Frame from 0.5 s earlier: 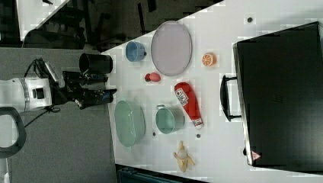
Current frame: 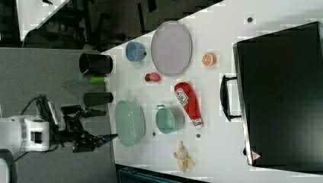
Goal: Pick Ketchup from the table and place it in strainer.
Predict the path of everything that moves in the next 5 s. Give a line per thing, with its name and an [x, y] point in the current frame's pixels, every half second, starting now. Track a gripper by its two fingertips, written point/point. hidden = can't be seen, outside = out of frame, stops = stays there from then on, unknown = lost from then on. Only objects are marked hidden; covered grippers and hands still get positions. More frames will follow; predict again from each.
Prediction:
red ketchup bottle: [189, 103] [189, 103] [189, 103] [189, 103] [190, 105] [188, 105] [165, 108] [134, 112] [115, 116] [119, 121] [124, 126]
robot gripper: [118, 135]/[107, 112] [142, 121]/[133, 107] [167, 107]/[160, 101] [183, 94]/[177, 93] [193, 97]/[187, 96] [193, 98]/[187, 97] [169, 100]/[164, 99] [138, 104]/[132, 103] [118, 109]/[113, 108] [122, 116]/[117, 115] [126, 123]/[122, 122]

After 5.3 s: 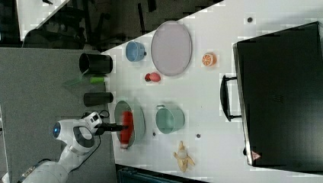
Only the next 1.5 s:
robot gripper: [128, 127]/[124, 125] [114, 121]/[106, 117] [105, 117]/[95, 108] [103, 115]/[94, 98]

